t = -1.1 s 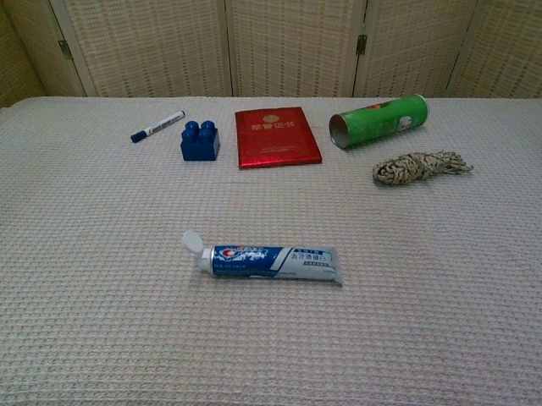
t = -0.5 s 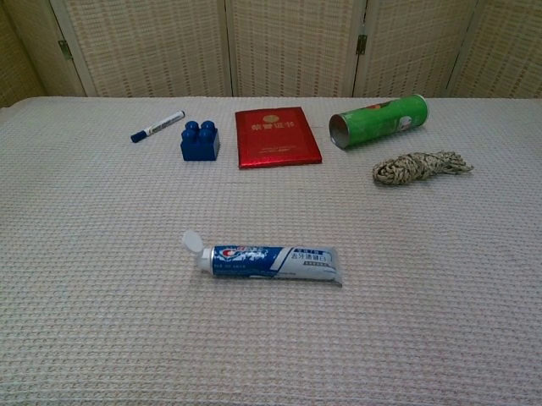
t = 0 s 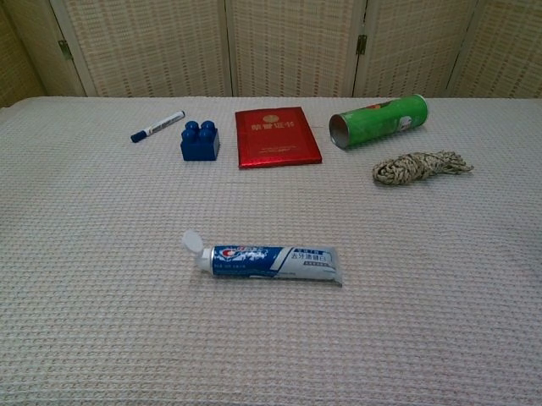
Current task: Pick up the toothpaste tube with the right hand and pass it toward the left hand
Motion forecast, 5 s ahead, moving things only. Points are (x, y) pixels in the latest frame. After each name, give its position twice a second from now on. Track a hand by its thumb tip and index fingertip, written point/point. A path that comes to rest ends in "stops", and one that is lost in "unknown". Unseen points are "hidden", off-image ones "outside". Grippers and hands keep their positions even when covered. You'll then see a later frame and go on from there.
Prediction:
blue and white toothpaste tube: (265, 262) (265, 262) (265, 262) (264, 262) (257, 258) (249, 256) (249, 257) (248, 259) (246, 259) (265, 232) (280, 184)
right robot hand: outside (427, 222)/(364, 139) (330, 254)/(272, 172) (303, 269)/(251, 194) (287, 265)/(239, 194) (276, 265)/(231, 205) (266, 274)/(230, 230) (256, 272)/(235, 246) (250, 269)/(236, 250) (259, 244)/(246, 221) (271, 196)/(256, 175)

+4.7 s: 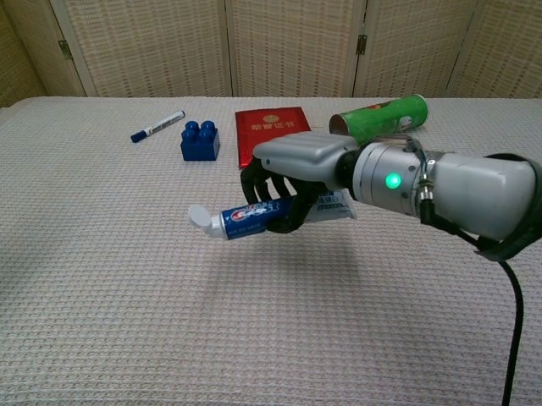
blue and white toothpaste tube: (275, 214) (284, 163) (285, 166) (280, 167) (274, 158) (269, 160) (239, 167) (192, 166) (168, 160) (165, 159) (201, 169)
left robot hand: outside (90, 127)/(148, 119) (119, 163)/(187, 155) (128, 172)/(197, 165) (119, 169)/(187, 161) (112, 152)/(154, 61) (48, 31)/(124, 17) (90, 2)/(168, 6) (127, 1)/(197, 2) (133, 0)/(199, 1) (115, 4)/(176, 0)
right robot hand: (266, 226)/(253, 204) (274, 176)/(258, 156) (276, 179)/(260, 160) (270, 181)/(255, 161) (260, 170)/(245, 148) (257, 167)/(248, 142) (229, 173)/(225, 142) (180, 171)/(180, 139) (154, 163)/(159, 131) (149, 158)/(156, 127) (184, 171)/(188, 141)

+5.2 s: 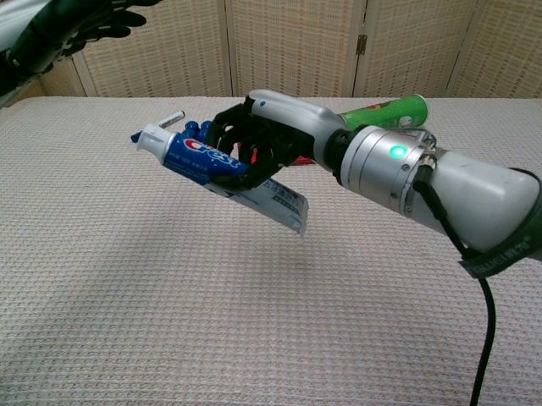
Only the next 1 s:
blue and white toothpaste tube: (225, 174) (275, 206) (267, 233)
left robot hand: (103, 6)/(162, 0) (88, 36)/(124, 30) (58, 132)/(64, 32)
right robot hand: (209, 179)/(209, 150) (261, 211)/(254, 188) (302, 177)/(272, 112)

